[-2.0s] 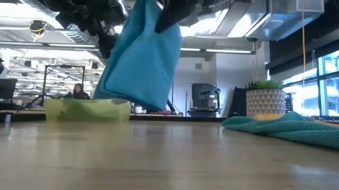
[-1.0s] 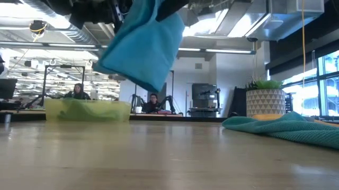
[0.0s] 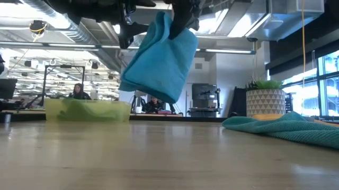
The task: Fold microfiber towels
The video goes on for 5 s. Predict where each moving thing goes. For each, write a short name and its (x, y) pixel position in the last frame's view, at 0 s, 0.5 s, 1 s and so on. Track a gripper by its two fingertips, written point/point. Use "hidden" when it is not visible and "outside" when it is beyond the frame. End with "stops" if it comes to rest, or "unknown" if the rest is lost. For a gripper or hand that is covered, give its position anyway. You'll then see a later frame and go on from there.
blue microfiber towel: (160, 62) (162, 62) (162, 63) (165, 52) (149, 57) (157, 48) (154, 77) (169, 99) (154, 82) (151, 99) (145, 112)
robot's left gripper: (155, 27)/(155, 6) (167, 32)/(167, 12) (167, 35)/(170, 16) (161, 26)/(163, 7) (141, 22)/(144, 5) (163, 13)/outside (135, 6)/outside (131, 8)/outside (126, 4)/outside (119, 2)/outside (109, 2)/outside
robot's right gripper: (170, 40)/(170, 40) (164, 37)/(164, 37) (159, 35)/(160, 35) (164, 39)/(164, 39) (158, 34)/(158, 34) (165, 25)/(165, 26) (159, 61)/(159, 61) (184, 99)/(184, 99) (157, 39)/(157, 40) (170, 67)/(170, 67) (145, 114)/(144, 114)

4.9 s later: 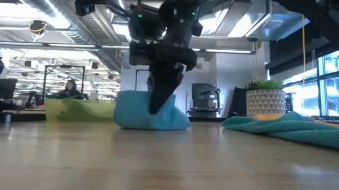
blue microfiber towel: (148, 112) (132, 112) (128, 122) (128, 124) (128, 124) (128, 124) (127, 124) (129, 121) (130, 118) (120, 118) (107, 126)
robot's left gripper: (112, 3)/outside (102, 4)/outside (95, 25)/(92, 3) (95, 15)/outside (102, 78)/(76, 67) (107, 115)/(90, 111) (105, 122)/(87, 120) (95, 123)/(88, 121) (99, 95)/(99, 95) (82, 80)/(82, 79) (30, 130)/(15, 125)
robot's right gripper: (152, 112)/(152, 112) (130, 104)/(130, 107) (162, 64)/(161, 77) (193, 13)/(200, 27) outside outside outside outside outside outside outside

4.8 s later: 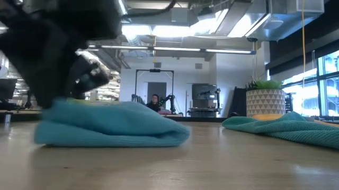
blue microfiber towel: (111, 126) (100, 127) (95, 128) (95, 128) (95, 128) (95, 128) (95, 128) (95, 128) (93, 118) (96, 103) (99, 95)
robot's left gripper: (54, 109)/(47, 106) (33, 130)/(13, 124) (76, 47)/(67, 28) (116, 50)/(113, 35) (113, 94)/(106, 73) (114, 119)/(108, 100) (118, 131)/(109, 113) (116, 140)/(109, 127) (98, 124)/(98, 124) (106, 85)/(106, 84) (99, 78)/(99, 78)

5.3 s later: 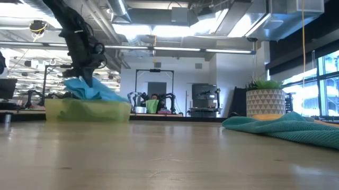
blue microfiber towel: (94, 94) (92, 96) (90, 98) (87, 100) (88, 103) (88, 105) stops
robot's left gripper: (91, 87)/(91, 87) (93, 91)/(93, 91) (86, 93)/(90, 91) (92, 78)/(95, 76) (93, 87)/(92, 88) (98, 84)/(99, 87) (74, 104)/(75, 107) (78, 89)/(79, 92) (90, 91)/(91, 92) (80, 109)/(82, 110) (86, 106)/(86, 107)

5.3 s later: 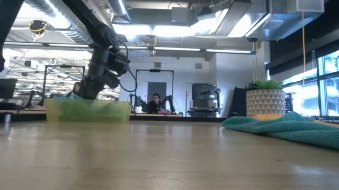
robot's left gripper: (87, 106)/(89, 106) (96, 90)/(98, 90) (77, 103)/(79, 105) (76, 90)/(78, 91) (97, 45)/(100, 42) (124, 45)/(126, 40) (77, 109)/(76, 110) (51, 107)/(51, 108) (55, 77)/(59, 77) (97, 39)/(102, 35) (110, 20)/(114, 13)
robot's right gripper: outside outside outside outside (246, 20)/(250, 27) (263, 24)/(266, 31) outside (256, 14)/(259, 17) (298, 63)/(300, 65) (284, 101)/(289, 103) (286, 114)/(290, 119)

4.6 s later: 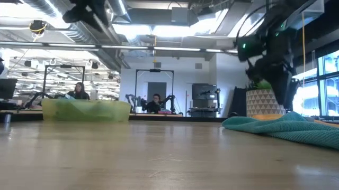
orange microfiber towel: (297, 121) (297, 121) (297, 121) (297, 121) (297, 121) (297, 121) (297, 121) (297, 121) (296, 115) (265, 95) (220, 80)
teal microfiber towel: (290, 129) (290, 129) (290, 129) (290, 129) (290, 129) (290, 129) (290, 129) (290, 129) (290, 129) (284, 128) (275, 127)
robot's left gripper: (102, 33)/(107, 29) (110, 19)/(114, 12) (111, 17)/(115, 10) (113, 16)/(116, 9) (114, 14)/(117, 6) (114, 14)/(118, 7) (114, 14)/(118, 7) (114, 14)/(118, 7) (123, 1)/outside outside outside
robot's right gripper: (279, 104)/(285, 108) (286, 114)/(290, 119) (301, 112)/(302, 114) (304, 114)/(304, 116) (318, 120)/(322, 119) (328, 128)/(332, 128) (323, 129)/(327, 129) (312, 124)/(315, 124) (302, 116)/(302, 116) (212, 46)/(212, 46) (147, 7)/(147, 7)

